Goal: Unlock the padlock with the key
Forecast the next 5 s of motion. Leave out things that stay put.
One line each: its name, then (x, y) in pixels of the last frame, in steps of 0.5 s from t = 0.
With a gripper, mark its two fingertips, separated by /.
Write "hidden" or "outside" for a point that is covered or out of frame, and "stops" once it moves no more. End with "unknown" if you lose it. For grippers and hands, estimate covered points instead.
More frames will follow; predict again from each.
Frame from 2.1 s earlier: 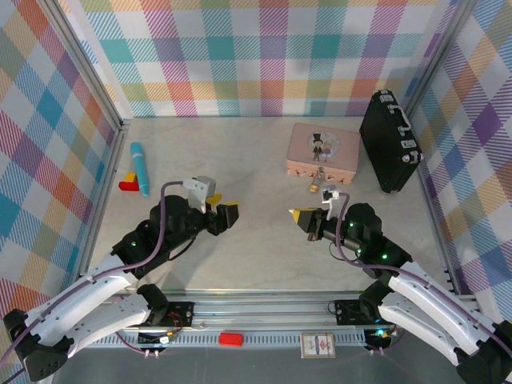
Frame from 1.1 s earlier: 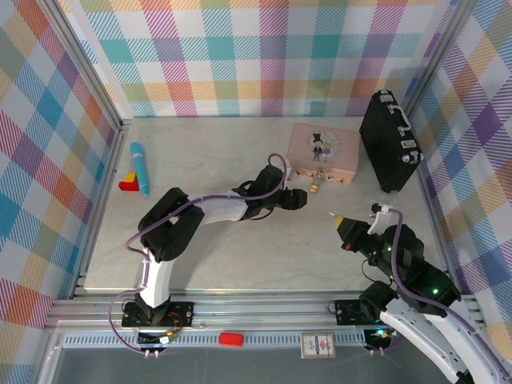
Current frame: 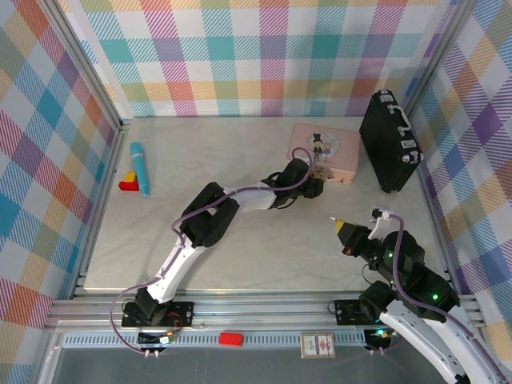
pink tin box: (323, 154) (323, 154) (318, 155) (300, 158) (267, 165) (245, 175) (250, 182) stops
brass padlock: (316, 184) (316, 184) (310, 186) (289, 189) (257, 195) (242, 206) (254, 214) (259, 215) (261, 216) stops
small silver key: (334, 219) (332, 219) (330, 218) (326, 218) (318, 216) (309, 217) (304, 229) (297, 236) (291, 237) (286, 237) (281, 235)
robot's left gripper: (310, 184)/(321, 185) (315, 184)/(320, 185) (311, 185)/(314, 186) (290, 188)/(292, 188) (260, 196)/(262, 196) (243, 208)/(246, 208) (255, 218)/(258, 218) (261, 219)/(263, 218) (263, 218)/(265, 217) stops
robot's right gripper: (338, 222)/(339, 222) (336, 222)/(337, 222) (334, 221)/(334, 221) (328, 220)/(328, 220) (320, 219)/(321, 219) (311, 219)/(311, 220) (307, 230)/(307, 231) (300, 238)/(300, 238) (294, 240)/(294, 240) (288, 239)/(288, 239) (283, 237)/(283, 237)

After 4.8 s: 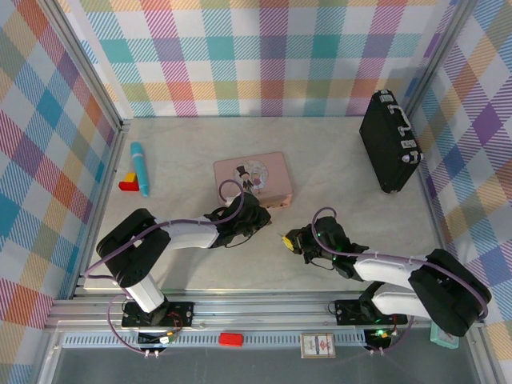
small silver key: (282, 236) (279, 233) (278, 233) (275, 227) (276, 227) (276, 227) (278, 228) (279, 229) (280, 228) stops
robot's right gripper: (284, 237)/(284, 238) (281, 235)/(281, 235) (281, 235)/(281, 235) (278, 229)/(278, 229) (278, 228)/(278, 228) (279, 228)/(279, 229) (280, 229)/(280, 229) (281, 229)/(281, 230) (281, 229)/(281, 229) (283, 228)/(283, 228) (285, 227)/(285, 228)

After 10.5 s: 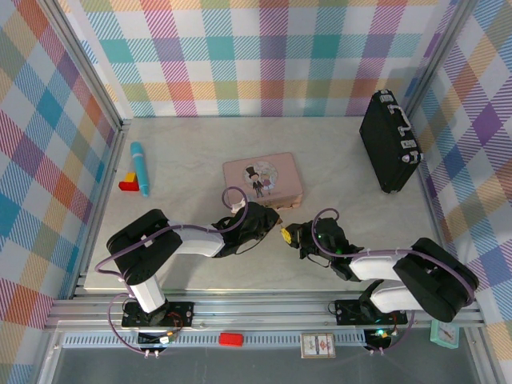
brass padlock: (275, 217) (276, 218) (277, 218) (277, 220) (274, 221) (265, 219) (259, 217) (257, 216) stops
small silver key: (282, 227) (284, 227) (284, 226) (284, 228) (280, 231) (270, 229) (262, 226) (260, 224) stops
robot's left gripper: (277, 217)/(278, 215) (277, 217)/(278, 216) (280, 219)/(281, 217) (279, 219)/(280, 218) (277, 223)/(278, 222) (263, 218)/(266, 217) (258, 213)/(260, 212) stops
robot's right gripper: (284, 228)/(284, 229) (285, 226)/(285, 226) (286, 227)/(286, 227) (284, 225)/(286, 234) (296, 216)/(304, 222) (287, 227)/(297, 228) (272, 226)/(282, 223) (264, 228)/(271, 221) (261, 230)/(265, 223) (259, 232)/(263, 226) (259, 228)/(264, 222)

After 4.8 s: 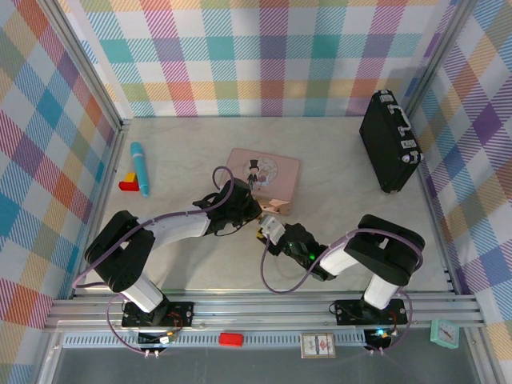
robot's left gripper: (257, 211)/(258, 210) (257, 210)/(259, 208) (257, 211)/(259, 210) (257, 211)/(259, 210) (257, 211)/(259, 209) (257, 210)/(259, 209) (257, 211)/(259, 210) (256, 213)/(260, 210) (248, 214)/(259, 207) (228, 210)/(240, 203) (212, 193)/(230, 189)
robot's right gripper: (259, 229)/(264, 223) (260, 225)/(265, 220) (261, 221)/(266, 216) (261, 222)/(264, 218) (260, 220)/(263, 218) (261, 219)/(262, 218) (260, 221)/(261, 220) (258, 224)/(259, 224) (257, 227)/(257, 227) (257, 230)/(262, 230) (256, 218)/(265, 220)

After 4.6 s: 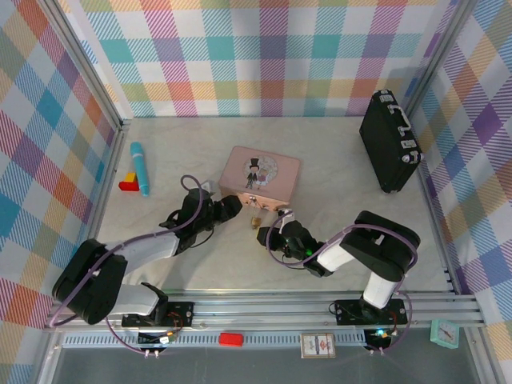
pink tin box: (260, 179) (260, 179) (260, 179) (267, 175) (271, 174) stops
brass padlock: (256, 218) (256, 218) (256, 218) (260, 213) (262, 210) (262, 210) (262, 210) (261, 208) (260, 207) (258, 204) (258, 203)
small silver key: (254, 228) (254, 228) (254, 228) (257, 221) (258, 217) (258, 217) (257, 216) (255, 214) (253, 212) (252, 209) (251, 206)
robot's left gripper: (226, 208)/(239, 201) (210, 185)/(229, 181) (215, 178)/(234, 173) (232, 186)/(248, 181) (236, 188)/(251, 182) stops
robot's right gripper: (258, 230)/(263, 231) (253, 211)/(263, 213) (255, 206)/(267, 208) (265, 192)/(278, 195) (269, 197)/(278, 200) (270, 198)/(277, 201) (271, 197)/(274, 198) (270, 198)/(274, 200) (269, 199)/(273, 200) (268, 197)/(273, 198) (269, 202)/(275, 203)

